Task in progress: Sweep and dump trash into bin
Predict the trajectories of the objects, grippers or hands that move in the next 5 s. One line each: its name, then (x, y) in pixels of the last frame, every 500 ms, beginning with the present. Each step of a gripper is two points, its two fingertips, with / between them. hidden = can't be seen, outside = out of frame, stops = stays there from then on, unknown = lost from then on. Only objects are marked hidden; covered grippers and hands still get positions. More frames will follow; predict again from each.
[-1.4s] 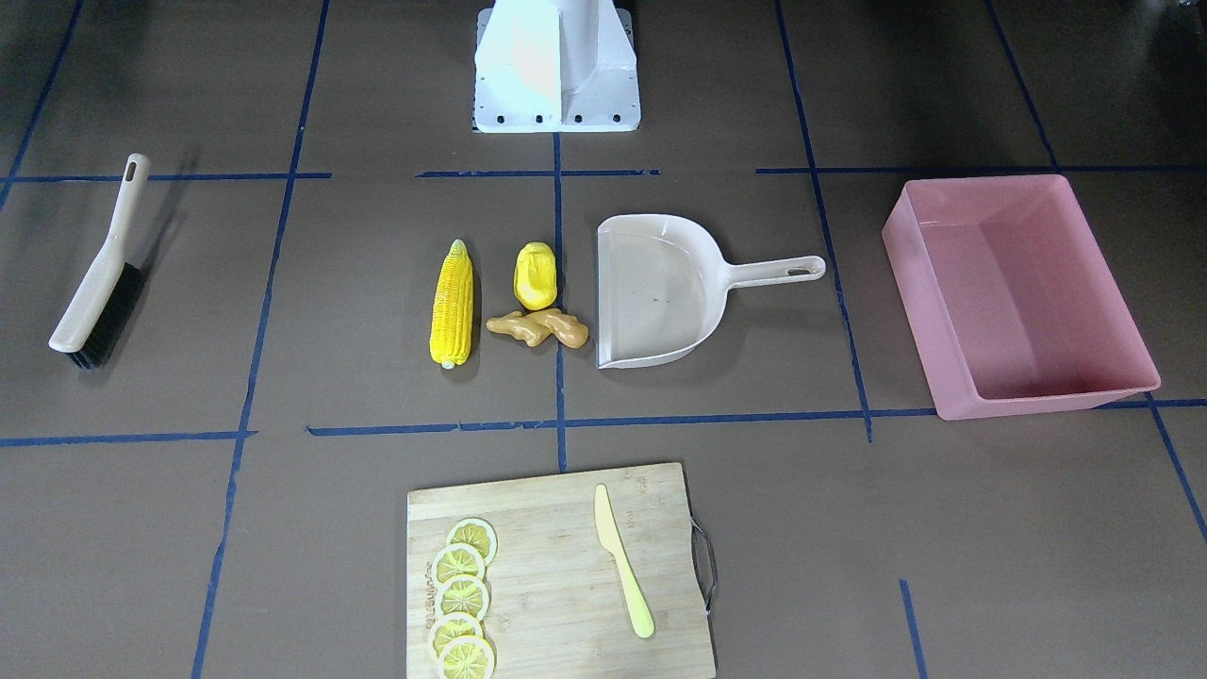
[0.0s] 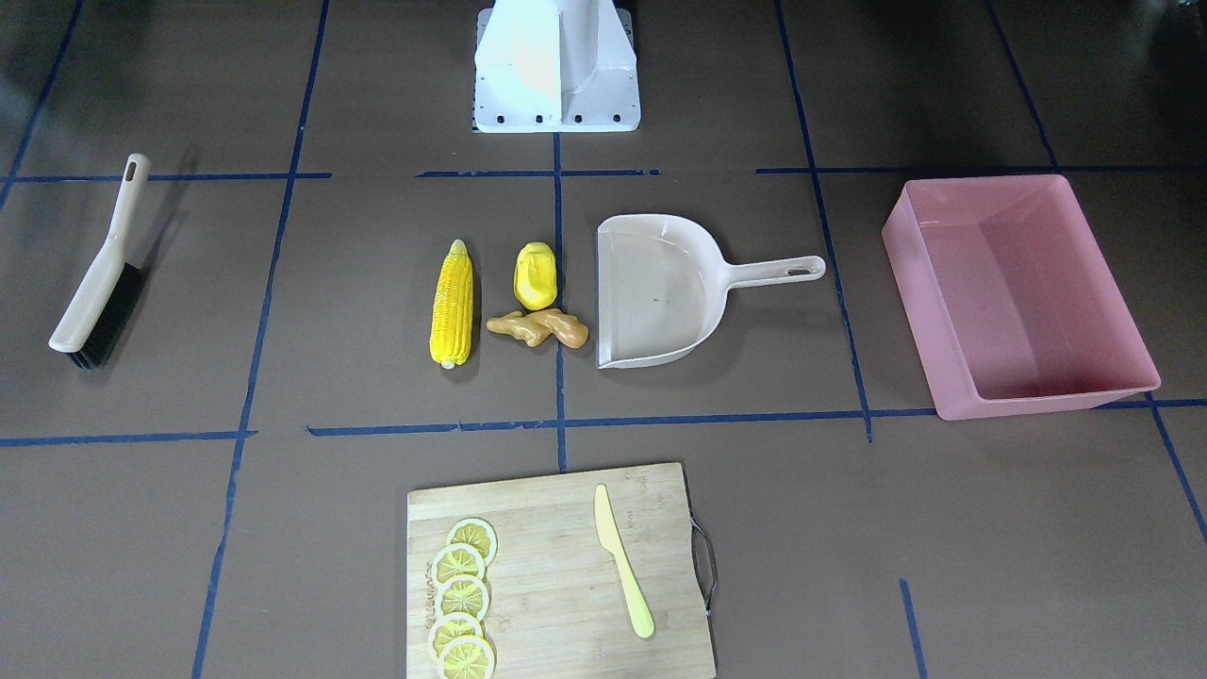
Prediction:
robot's left gripper: outside outside outside/(1136, 278) (1102, 326)/(1027, 288) (1068, 331)/(994, 290) (1054, 331)/(982, 289) (1053, 330)/(981, 288) (1053, 330)/(981, 288) (1052, 331)/(980, 289) (1050, 332)/(977, 290) (981, 331)/(917, 282)
robot's right gripper: outside outside outside outside (77, 251)/(13, 248) (123, 221)/(58, 221) (154, 229)/(89, 228) (163, 223)/(100, 222) (160, 224)/(120, 220) (157, 219)/(140, 217) (159, 210)/(142, 210)

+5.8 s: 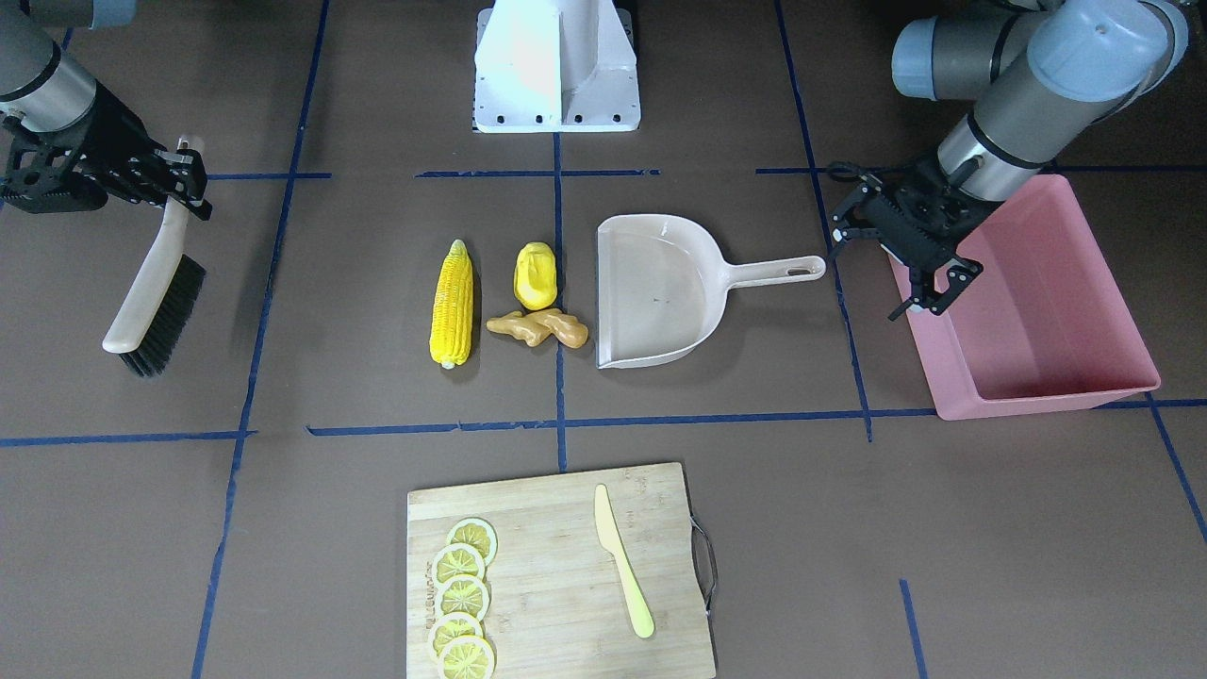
white hand brush with black bristles: (160, 274) (199, 272) (232, 270) (251, 265) (269, 261) (292, 258) (334, 265) (375, 273) (393, 278) (421, 272) (453, 263)
yellow corn cob: (451, 306) (451, 306) (451, 306) (451, 306) (451, 306) (451, 306) (451, 306) (451, 306) (451, 306) (469, 304) (492, 301)
ginger root: (539, 328) (539, 328) (539, 328) (539, 328) (539, 328) (539, 328) (539, 328) (539, 328) (539, 328) (551, 328) (566, 327)
robot's left gripper: (892, 316)/(835, 262) (808, 281)/(772, 222) (787, 288)/(765, 229) (776, 297)/(759, 238) (754, 302)/(740, 244) (739, 295)/(729, 238) (734, 301)/(724, 244) stops
robot's right gripper: (210, 215)/(192, 216) (256, 215)/(237, 215) (283, 210)/(264, 210) (296, 206)/(277, 206) (299, 205)/(281, 205) (336, 197)/(317, 197) (394, 193)/(375, 193) (404, 208)/(386, 206) (410, 216)/(392, 215) (435, 212)/(418, 212) (463, 204)/(446, 205)

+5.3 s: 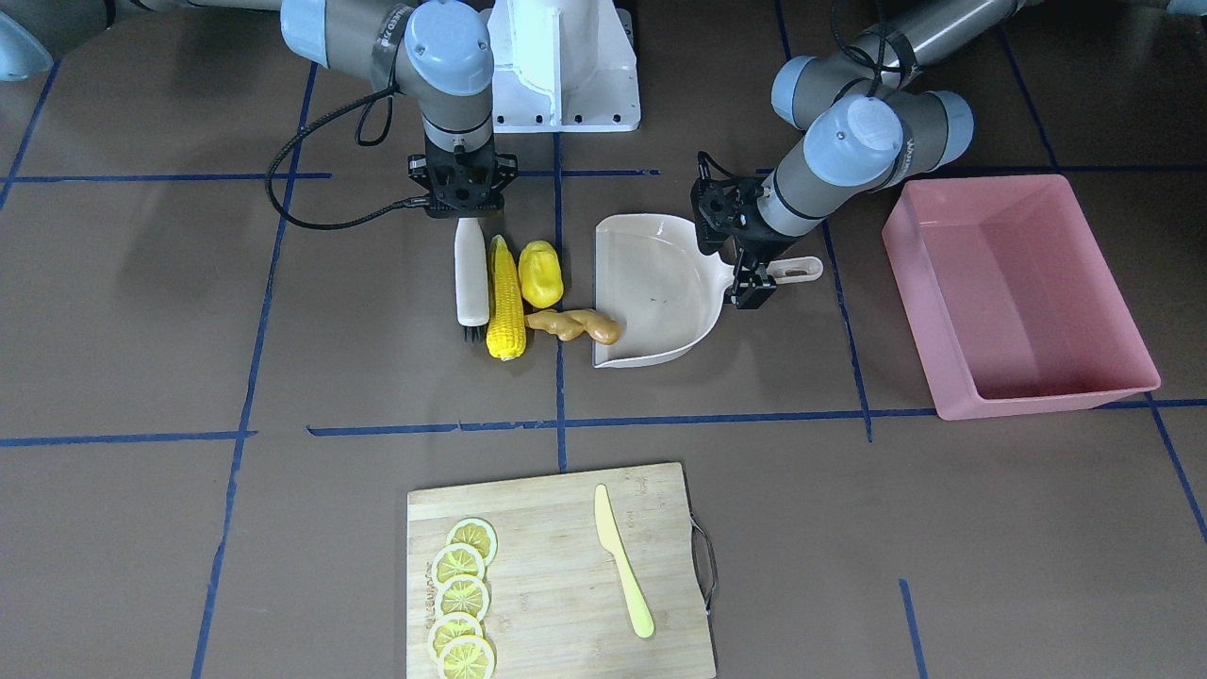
white hand brush with black bristles: (470, 258) (498, 253) (526, 247) (555, 241) (583, 236) (607, 241) (604, 250) (598, 260) (586, 265) (570, 267) (553, 269)
yellow corn cob: (504, 300) (531, 295) (559, 290) (588, 285) (615, 281) (635, 288) (636, 290) (634, 292) (629, 292) (622, 292) (615, 292)
yellow lemon-like piece: (539, 274) (565, 266) (589, 259) (613, 253) (636, 247) (658, 245) stops
ginger root: (573, 326) (589, 325) (610, 321) (633, 316) (657, 311) stops
robot's right gripper: (477, 198)/(460, 198) (502, 192)/(484, 193) (524, 186)/(507, 187) (553, 180)/(536, 182) (578, 178)/(561, 180) (601, 180)/(584, 182) (612, 182)/(595, 184) (603, 195)/(585, 197) (582, 200)/(564, 201) (564, 199)/(545, 200) (557, 202)/(539, 203)

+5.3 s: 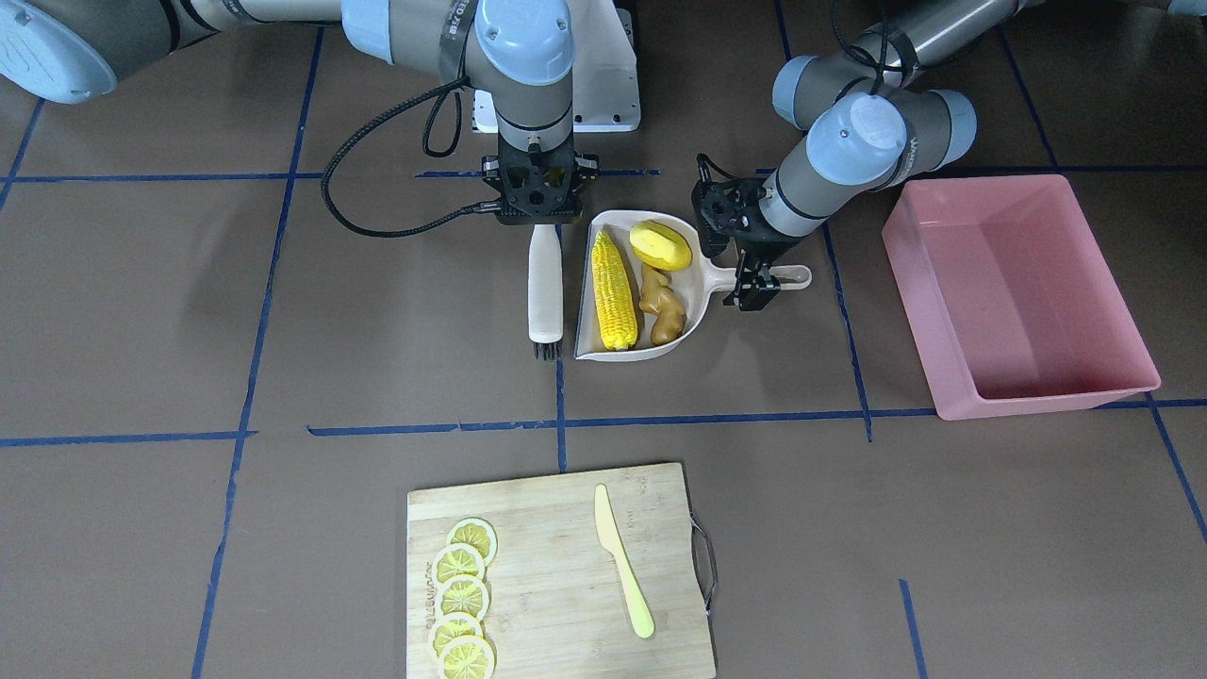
white hand brush with black bristles: (545, 270) (528, 267) (511, 264) (494, 261) (482, 267) (485, 280) (507, 296) (534, 287) (561, 279) (584, 269) (604, 258)
yellow corn cob: (611, 292) (606, 302) (601, 312) (597, 321) (581, 333) (573, 339) (576, 339) (591, 327) (606, 314) (618, 304) (629, 296)
yellow lemon-like piece: (658, 245) (649, 257) (640, 268) (631, 280) (630, 281) (630, 280) (630, 279) (633, 277) (635, 276) (642, 267) (651, 257)
ginger root: (660, 304) (661, 312) (663, 321) (664, 329) (660, 328) (658, 326) (658, 324) (660, 324) (662, 324) (671, 318) (683, 309)
robot's left gripper: (729, 302)/(718, 245) (737, 305)/(726, 252) (744, 301)/(736, 268) (752, 298)/(746, 277) stops
robot's right gripper: (555, 203)/(536, 203) (528, 194)/(509, 195) (518, 194)/(499, 195) (511, 196)/(491, 196) (507, 198)/(488, 198) (485, 220)/(465, 220) (494, 238)/(477, 240) (509, 247)/(493, 250) (537, 229)/(521, 233) (564, 206)/(549, 211) (589, 192)/(573, 196)

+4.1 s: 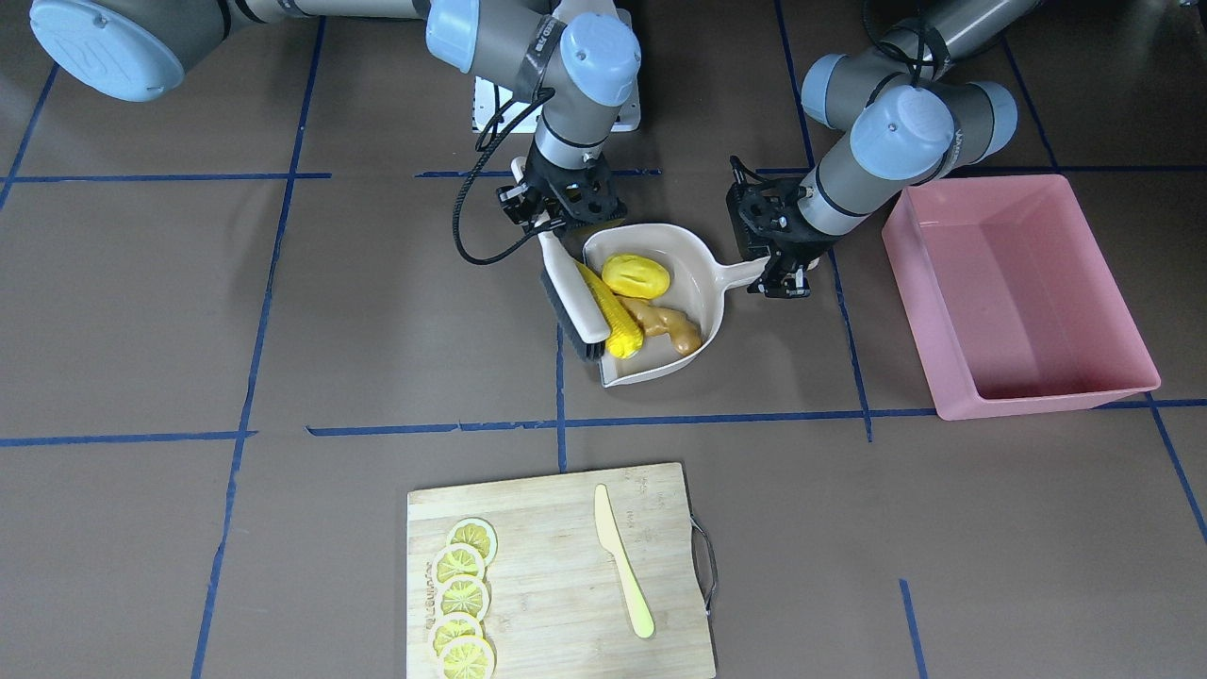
white hand brush with black bristles: (568, 277) (588, 266) (609, 255) (618, 247) (611, 242) (604, 237) (568, 231) (470, 223) (325, 256) (240, 276) (174, 290)
beige dustpan: (670, 298) (667, 300) (665, 302) (660, 304) (653, 305) (645, 305) (635, 303) (622, 295) (641, 296) (760, 297) (907, 299)
yellow corn cob: (609, 311) (620, 302) (631, 293) (629, 292) (611, 301) (593, 309) (580, 311) (576, 297) (598, 298) (718, 299) (866, 299)
yellow lemon-like piece: (636, 275) (644, 265) (653, 255) (652, 253) (638, 262) (624, 271) (611, 273) (599, 261) (619, 256) (731, 251) (869, 247)
ginger root: (662, 324) (674, 316) (686, 307) (687, 304) (676, 309) (666, 314) (655, 315) (646, 308) (672, 306) (794, 309) (943, 314)
robot's left gripper: (752, 290)/(747, 270) (752, 291)/(747, 270) (750, 290)/(744, 269) (744, 288)/(737, 268) (735, 280)/(727, 259) (725, 285)/(717, 264) (714, 289)/(707, 268) (705, 280)/(696, 258) (723, 268)/(712, 244) (845, 276)/(831, 249) (997, 267)/(978, 239)
robot's right gripper: (545, 223)/(529, 227) (571, 203)/(555, 207) (592, 190)/(577, 195) (594, 192)/(578, 196) (591, 190)/(574, 194) (585, 181)/(567, 186) (573, 168)/(554, 172) (485, 162)/(463, 166) (363, 189)/(338, 191) (253, 217)/(226, 218) (205, 224)/(177, 225)

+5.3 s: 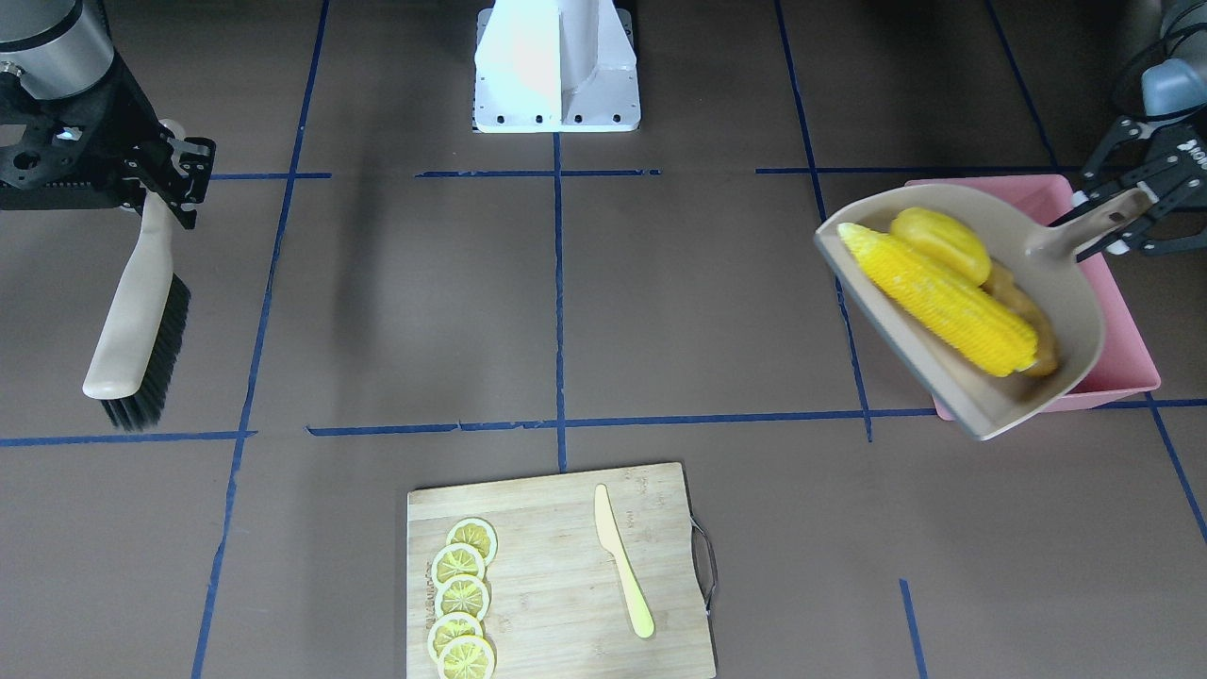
white hand brush with black bristles: (141, 298) (137, 299) (132, 299) (127, 300) (125, 301) (124, 301) (124, 299) (124, 297) (124, 296) (122, 296) (111, 293)
beige dustpan: (981, 300) (1053, 282) (1126, 265) (1198, 247) (1205, 240) (1205, 232) (1205, 212) (1205, 192) (1205, 173) (1201, 157) (1170, 148)
yellow corn cob: (941, 300) (1026, 285) (1111, 270) (1197, 255) (1205, 249) (1190, 251) (1092, 282) (994, 314) (959, 327) stops
yellow lemon-like piece: (939, 245) (1025, 236) (1111, 227) (1197, 218) (1205, 211) (1198, 205) (1149, 200) (1099, 194) (1021, 208) (945, 228) (945, 228)
ginger root: (1018, 317) hidden hidden hidden hidden hidden hidden (1037, 277) (1022, 285) (1003, 296) (1002, 296)
robot's left gripper: (1072, 259)/(1051, 233) (1200, 222)/(1173, 200) outside outside outside outside outside outside outside outside outside

